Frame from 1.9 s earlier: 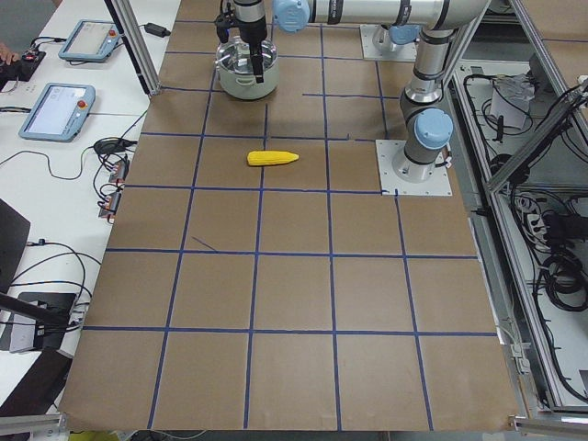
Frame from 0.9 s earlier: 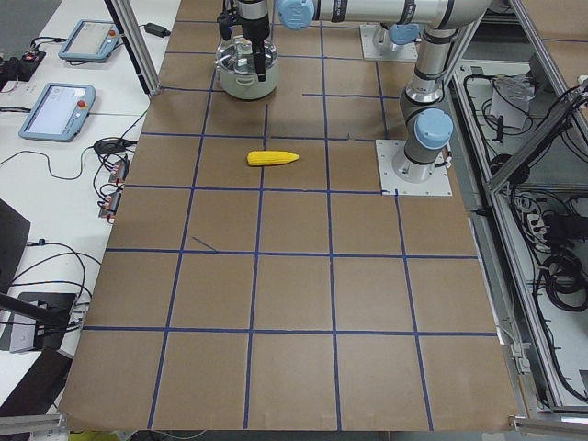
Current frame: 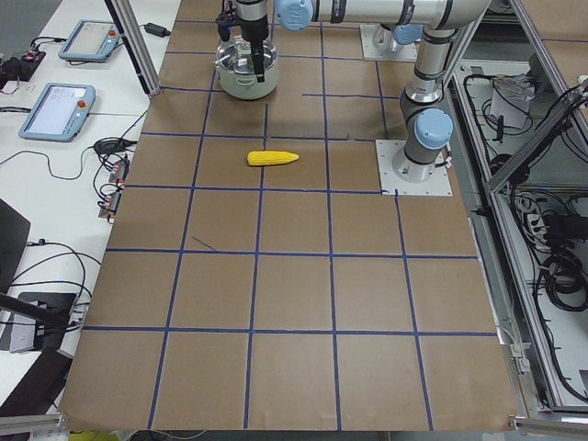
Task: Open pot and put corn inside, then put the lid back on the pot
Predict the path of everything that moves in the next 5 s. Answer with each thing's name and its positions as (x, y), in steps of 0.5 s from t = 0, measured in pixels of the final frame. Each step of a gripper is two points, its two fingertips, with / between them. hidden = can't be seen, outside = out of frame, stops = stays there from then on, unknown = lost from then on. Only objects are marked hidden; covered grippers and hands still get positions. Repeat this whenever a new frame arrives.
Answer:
robot's left gripper: (261, 82)/(260, 64) (262, 82)/(260, 64) (259, 84)/(257, 66) (257, 84)/(256, 66) (257, 85)/(256, 66) (257, 86)/(256, 67) (257, 86)/(256, 68) (257, 86)/(255, 68) (257, 86)/(256, 67) (261, 114)/(259, 94) (260, 149)/(259, 130)
robot's right gripper: (264, 4)/outside (244, 29)/(240, 15) (241, 46)/(237, 33) (245, 49)/(240, 36) (247, 50)/(242, 37) (247, 52)/(242, 39) (246, 52)/(243, 44) (245, 51)/(243, 44) (242, 46)/(240, 39) (239, 25)/(237, 18) outside

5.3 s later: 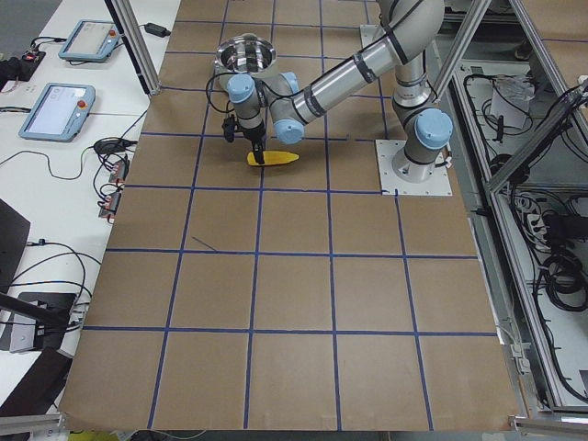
yellow corn cob: (272, 158) (272, 158) (272, 157) (257, 122) (241, 87) (239, 70) (242, 62) (246, 54) (247, 57) (247, 64) (247, 67)
robot's left gripper: (262, 163)/(261, 144) (260, 169)/(260, 151) (260, 165)/(259, 154) (252, 154)/(251, 147) (231, 104)/(230, 98) (225, 60)/(222, 55) (233, 57)/(230, 53) (237, 62)/(235, 57) (238, 64)/(231, 53) (233, 62)/(225, 46) (229, 66)/(224, 47)

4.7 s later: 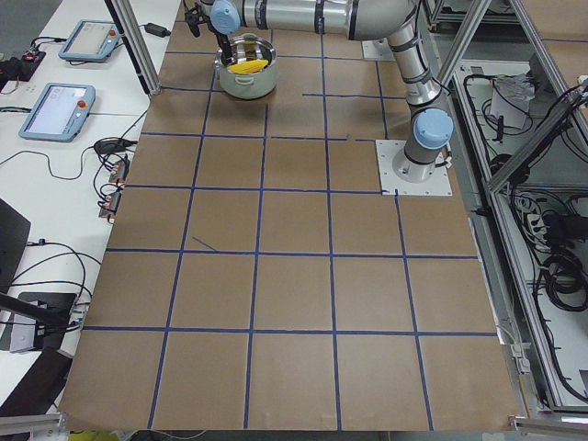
glass pot lid: hidden hidden (239, 31) (243, 42) (244, 47) (244, 51) stops
robot's left gripper: (229, 63)/(222, 46) (236, 65)/(235, 47) (265, 54)/(264, 37) (262, 76)/(260, 58) (263, 81)/(262, 63) (266, 79)/(264, 61) (269, 77)/(267, 59) (270, 75)/(269, 57) stops
robot's right gripper: outside outside (236, 24)/(236, 16) (241, 38)/(240, 31) (242, 45)/(242, 39) (243, 49)/(242, 43) (243, 50)/(242, 44) (243, 51)/(242, 44) (244, 51)/(242, 42) stops

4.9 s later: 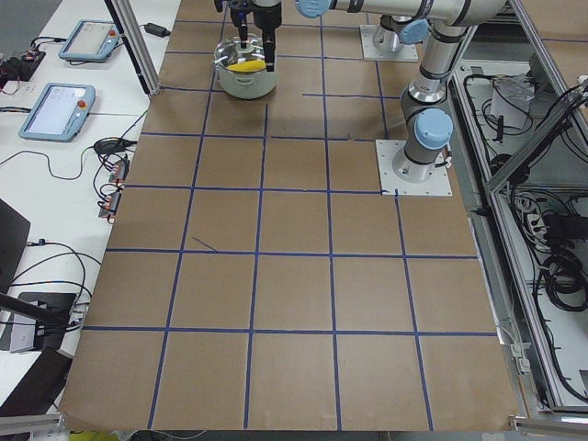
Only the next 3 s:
robot's right gripper: (244, 49)/(243, 39) (244, 49)/(243, 38) (245, 48)/(243, 37) (239, 38)/(237, 25) (236, 13)/(235, 0) outside outside

